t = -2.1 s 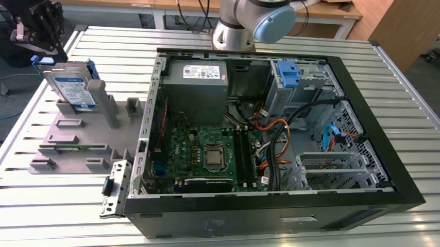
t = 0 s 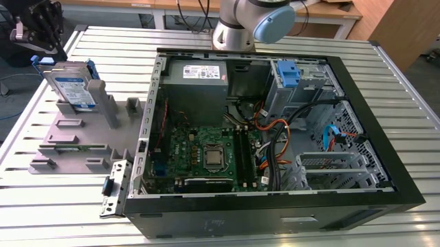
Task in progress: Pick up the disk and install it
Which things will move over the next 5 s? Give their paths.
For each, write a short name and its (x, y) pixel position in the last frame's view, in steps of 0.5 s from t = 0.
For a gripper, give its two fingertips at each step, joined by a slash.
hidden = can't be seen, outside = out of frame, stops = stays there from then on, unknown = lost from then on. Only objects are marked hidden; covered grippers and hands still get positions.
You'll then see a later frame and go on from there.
gripper: (65, 67)/(65, 67) (65, 67)/(64, 67) (64, 67)/(64, 67) (64, 67)/(64, 67) (65, 67)/(64, 67) (65, 67)/(64, 67) (65, 68)/(65, 68) (65, 68)/(65, 68) (66, 66)/(64, 70) (67, 63)/(62, 73) (69, 59)/(60, 75)

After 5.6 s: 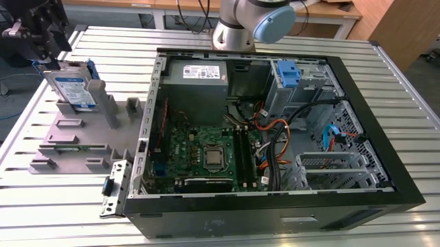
gripper: (69, 58)/(59, 76) (70, 59)/(60, 77) (70, 60)/(61, 78) (71, 63)/(63, 81) (72, 66)/(65, 84) (73, 69)/(67, 87) stops

